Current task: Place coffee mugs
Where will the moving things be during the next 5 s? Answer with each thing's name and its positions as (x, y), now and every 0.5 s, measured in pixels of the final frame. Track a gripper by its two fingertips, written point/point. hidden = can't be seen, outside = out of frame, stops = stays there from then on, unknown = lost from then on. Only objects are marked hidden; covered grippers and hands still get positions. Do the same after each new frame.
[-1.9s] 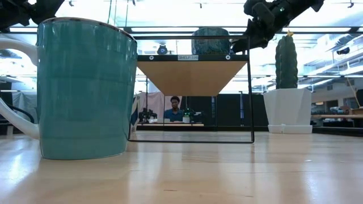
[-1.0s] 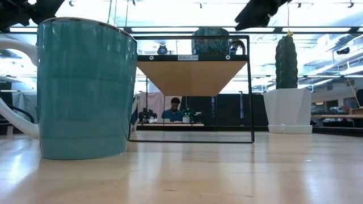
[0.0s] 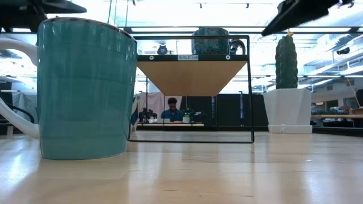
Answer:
robot's left gripper: (90, 18)/(88, 6) (105, 26)/(104, 15) (72, 64)/(74, 59) (51, 77)/(53, 76) (47, 89)/(49, 88) (40, 99)/(40, 98) (42, 100)/(43, 101) (58, 102)/(59, 102) (64, 102)/(65, 101) (75, 101)/(77, 100) (79, 100)/(82, 99)
robot's right gripper: (271, 31)/(262, 35) (276, 43)/(268, 47) (273, 59)/(268, 59) (273, 55)/(267, 54) (268, 42)/(262, 42) (270, 45)/(263, 46) (272, 41)/(264, 43) (273, 38)/(264, 41) (275, 37)/(265, 41) stops

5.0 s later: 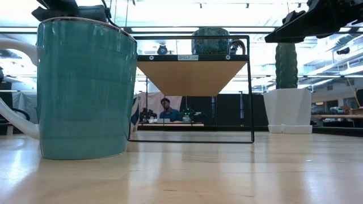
pink mug: hidden hidden hidden hidden hidden hidden hidden (150, 41) (158, 44) (161, 53) (165, 60)
robot's left gripper: (79, 100)/(82, 99) (81, 100)/(82, 100) (80, 100)/(81, 100) (80, 100)/(81, 100) (91, 85)/(91, 84) (94, 80)/(95, 78) (113, 47)/(113, 45) (134, 39)/(134, 37) (143, 40)/(142, 38) (146, 48)/(145, 47) (154, 59)/(153, 59)
robot's right gripper: (276, 36)/(265, 40) (275, 34)/(265, 39) (276, 33)/(265, 38) (276, 33)/(265, 38) (277, 32)/(265, 37) (278, 31)/(266, 37) (278, 31)/(266, 37) (277, 27)/(265, 34) (278, 28)/(265, 34) (277, 28)/(265, 35) (274, 30)/(263, 35)

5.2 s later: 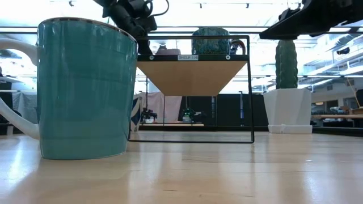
robot's left gripper: (155, 60)/(155, 59) (160, 63)/(160, 63) (161, 67)/(160, 67) (161, 66)/(161, 67) (161, 66)/(161, 67) (164, 62)/(164, 63) (160, 64)/(161, 65) (154, 54)/(154, 54) (116, 75)/(116, 73) (106, 98)/(106, 95) (112, 101)/(112, 99)
robot's right gripper: (270, 33)/(260, 36) (265, 38)/(256, 39) (264, 37)/(256, 39) (264, 36)/(255, 38) (263, 35)/(255, 37) (263, 35)/(255, 36) (263, 35)/(255, 36) (262, 36)/(255, 37) (262, 36)/(255, 37) stops

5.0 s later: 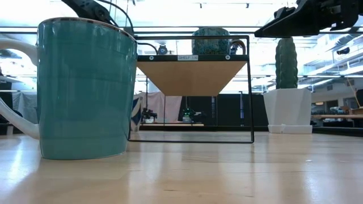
blue and white patterned mug: (128, 114) (130, 113) (134, 113) (138, 95) (147, 58) (161, 48) (169, 56) (173, 60) stops
robot's left gripper: (112, 101)/(112, 99) (114, 106)/(114, 105) (120, 108)/(120, 108) (130, 92)/(130, 92) (135, 56)/(135, 55) (150, 50)/(150, 49) (160, 63)/(159, 62) (163, 62)/(162, 61) (161, 63)/(161, 62) (161, 60)/(161, 59) (159, 53)/(159, 52)

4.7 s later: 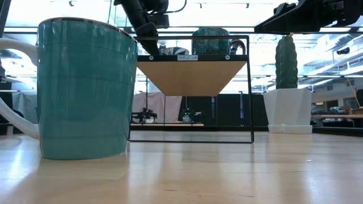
light blue faceted mug: hidden hidden hidden hidden hidden hidden hidden hidden hidden (15, 26) (58, 24)
robot's left gripper: (160, 60)/(161, 59) (154, 46)/(154, 44) (123, 38)/(124, 27) (55, 5)/outside outside outside outside outside outside outside outside
robot's right gripper: (263, 29)/(254, 31) (264, 31)/(255, 32) (264, 31)/(255, 32) (263, 28)/(255, 32) (255, 14)/(248, 15) (248, 6)/(241, 8) (246, 8)/(239, 11) stops

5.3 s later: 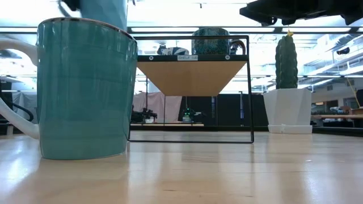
light blue faceted mug: (102, 21) (138, 31) (160, 38) (166, 46) (170, 53) (171, 56) stops
robot's left gripper: (77, 10)/(78, 8) (125, 27)/(125, 27) (145, 36)/(145, 35) (150, 51)/(149, 50) (157, 53)/(156, 53) (154, 54)/(153, 55) (150, 46)/(148, 47) (118, 43)/(116, 39) (102, 73)/(99, 72) (111, 83)/(110, 81) (110, 92)/(110, 91)
robot's right gripper: (248, 7)/(240, 12) (262, 10)/(250, 18) outside/(288, 7) outside/(283, 14) outside/(282, 13) outside/(282, 13) outside/(282, 13) outside/(280, 9) outside/(268, 10) stops

